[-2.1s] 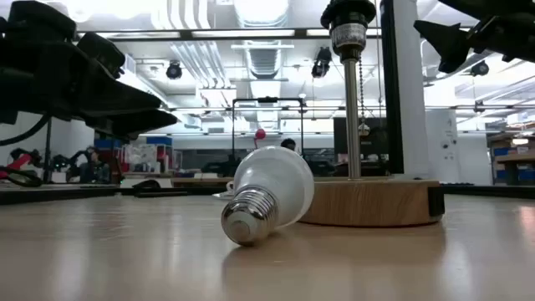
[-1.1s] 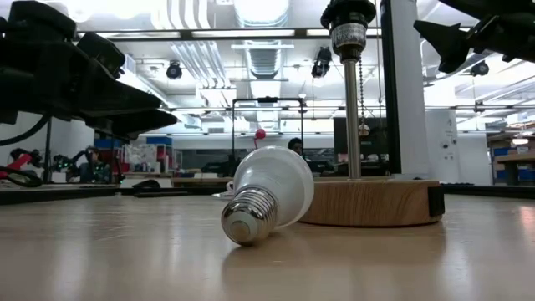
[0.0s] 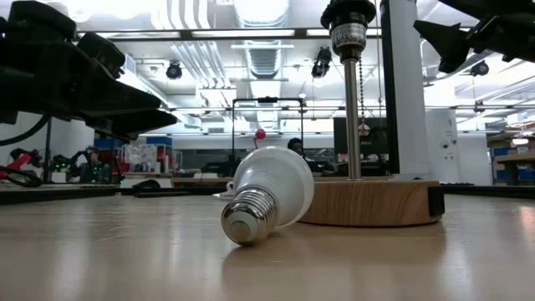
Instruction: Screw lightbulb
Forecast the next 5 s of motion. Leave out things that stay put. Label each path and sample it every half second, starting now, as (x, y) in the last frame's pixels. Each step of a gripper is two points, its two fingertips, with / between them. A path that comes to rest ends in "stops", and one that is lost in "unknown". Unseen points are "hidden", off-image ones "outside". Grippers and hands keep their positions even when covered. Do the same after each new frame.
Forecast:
robot's left gripper: (176, 120)/(160, 106) (185, 92)/(175, 104) (213, 22)/(214, 16) outside outside outside outside outside outside outside outside
robot's right gripper: outside/(415, 23) outside/(415, 22) outside/(415, 23) outside/(415, 24) outside/(415, 23) outside/(415, 23) outside/(415, 24) outside/(415, 24) outside/(415, 23) outside/(415, 23) outside/(418, 4)

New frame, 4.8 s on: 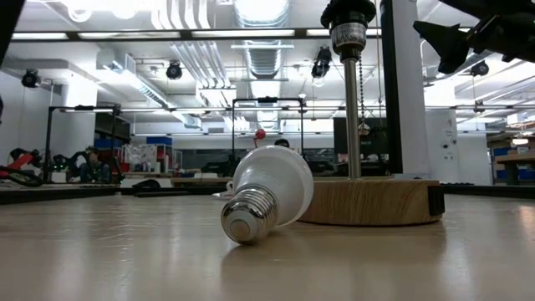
robot's left gripper: outside outside (204, 28)/outside (216, 38)/outside (239, 29)/outside outside outside (198, 20)/outside (203, 36)/outside outside (247, 22)/outside
robot's right gripper: outside/(415, 22) (413, 21)/(406, 44) (412, 7)/(406, 34) outside/(403, 16) outside/(393, 25) (394, 4)/(391, 37) (438, 4)/(419, 38) (442, 102)/(442, 103) (451, 150)/(451, 151) (440, 149)/(439, 149) (441, 148)/(440, 148)

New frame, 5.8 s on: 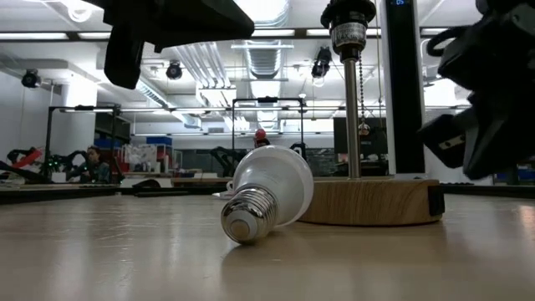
white light bulb: (268, 193) (259, 193) (265, 193) (270, 193) (269, 193) (269, 193) (269, 193) (270, 193) (274, 193) (295, 190) (317, 188)
lamp with round wooden base: (364, 125) (329, 126) (318, 127) (314, 128) (291, 133) (263, 138) stops
robot's left gripper: (252, 29)/(253, 29) (248, 30)/(248, 29) (242, 25)/(242, 25) (232, 35)/(232, 35) (235, 37)/(235, 37) (268, 32)/(268, 32) (229, 122)/(251, 85) (199, 166)/(222, 138) (207, 221)/(231, 204) (266, 211)/(292, 185) (276, 209)/(301, 191)
robot's right gripper: (470, 179)/(470, 179) (395, 192)/(395, 192) (376, 168)/(376, 168) (370, 195)/(370, 195) (312, 186)/(312, 186) (333, 157)/(333, 157) (397, 111)/(397, 111) (413, 163)/(413, 163) (422, 199)/(422, 199) (428, 183)/(428, 183) (401, 118)/(398, 118)

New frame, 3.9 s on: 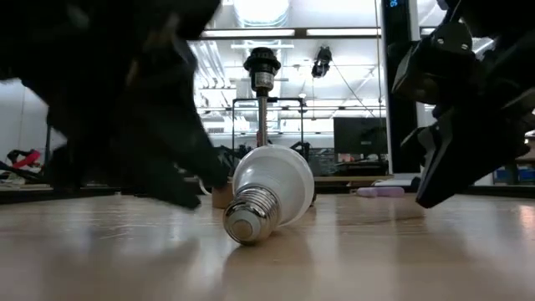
white light bulb: (269, 193) (291, 191) (313, 189) (325, 187) (322, 187) (325, 187) (321, 187) (325, 134) (330, 66) (303, 12) (278, 2)
robot's left gripper: (203, 205)/(227, 188) (259, 211)/(286, 185) (272, 212)/(298, 190) (288, 203)/(310, 190) (298, 210)/(318, 200) (297, 208)/(314, 205) (292, 212)/(308, 210) (277, 219)/(291, 217) (260, 85)/(264, 51) outside outside
robot's right gripper: (421, 205)/(421, 205) (437, 191)/(437, 191) (418, 129)/(418, 129) (374, 133)/(361, 134) (404, 161)/(398, 176) (332, 166)/(349, 183) (315, 205)/(338, 208) (327, 226)/(338, 223) (366, 130)/(367, 138) (303, 10)/(303, 22) outside/(277, 8)

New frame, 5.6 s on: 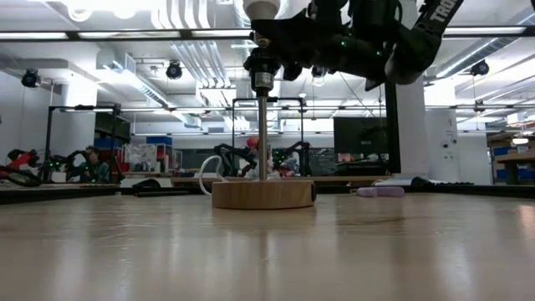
white light bulb: (262, 12) (259, 20) stops
robot's left gripper: outside outside outside outside (253, 2)/outside (260, 2)/outside (257, 2)/outside (256, 0)/outside outside outside (241, 9)/(241, 9)
robot's right gripper: (254, 26)/(252, 33) (250, 38)/(249, 45) (250, 41)/(248, 50) (249, 42)/(248, 51) (255, 42)/(253, 55) (268, 36)/(265, 51) (283, 27)/(279, 43) (287, 21)/(286, 33) (284, 11)/(284, 18) (285, 19)/(285, 19) (286, 18)/(286, 18)

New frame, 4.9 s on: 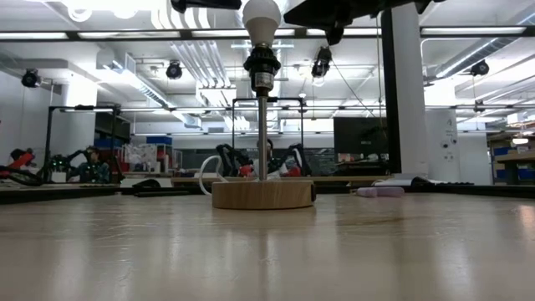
robot's left gripper: (240, 6)/(240, 6) (241, 11)/(241, 11) (241, 13)/(241, 13) (240, 13)/(240, 13) (237, 2)/(237, 2) outside outside (242, 2)/(242, 2) (241, 16)/(241, 16) (239, 21)/(239, 21) (244, 3)/(244, 3)
robot's right gripper: (286, 18)/(286, 18) (280, 23)/(280, 23) (278, 27)/(278, 27) (286, 38)/(286, 38) (306, 47)/(306, 47) (304, 43)/(304, 43) (291, 27)/(291, 27) (281, 40)/(281, 40) (279, 27)/(279, 27) (280, 31)/(280, 31) (283, 19)/(283, 19)

